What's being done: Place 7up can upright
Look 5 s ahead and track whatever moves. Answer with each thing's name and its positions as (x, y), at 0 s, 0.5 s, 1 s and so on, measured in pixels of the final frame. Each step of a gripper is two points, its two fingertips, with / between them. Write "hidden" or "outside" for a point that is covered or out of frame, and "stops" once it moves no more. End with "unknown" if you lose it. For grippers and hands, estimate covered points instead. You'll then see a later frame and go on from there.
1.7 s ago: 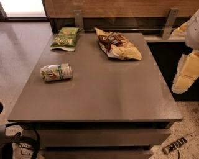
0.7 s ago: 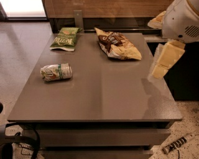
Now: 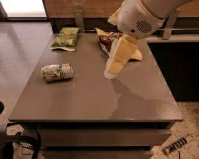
robot gripper with yellow fingers: (109, 77)/(109, 21) (76, 76)/(77, 22) (59, 73)/(61, 20) (58, 72)/(60, 20) (58, 66)/(58, 25) (57, 62)/(56, 31) (57, 64)/(56, 36) (59, 70)/(58, 41) (60, 78)/(59, 48) (57, 83)/(57, 52) (55, 85)/(55, 54)

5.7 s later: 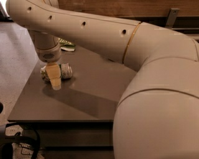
7up can: (57, 72) (57, 72) (57, 72) (56, 72) (56, 72) (57, 63) (58, 52) (59, 44) (58, 41) (57, 42) (55, 43)
robot gripper with yellow fingers: (57, 89)/(54, 59) (56, 84)/(54, 65) (56, 81)/(54, 68) (56, 81)/(54, 68) (56, 81)/(54, 68) (56, 71)/(56, 58) (58, 60)/(59, 47) (57, 54)/(60, 40) (53, 51)/(58, 36) (52, 52)/(57, 35) (51, 53)/(57, 35)

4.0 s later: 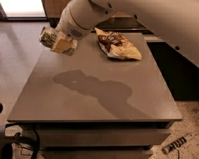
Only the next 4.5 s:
7up can: (58, 41) (57, 42) (55, 43) (52, 45) (48, 47) (45, 52) (43, 61) (40, 66) (40, 72) (40, 72)
robot gripper with yellow fingers: (53, 51)/(58, 36) (52, 52)/(57, 35) (51, 53)/(57, 35) (48, 54)/(55, 35) (43, 56)/(51, 38) (39, 60)/(47, 44) (36, 68)/(45, 53) (34, 73)/(42, 58) (33, 78)/(42, 64) (33, 78)/(42, 64)

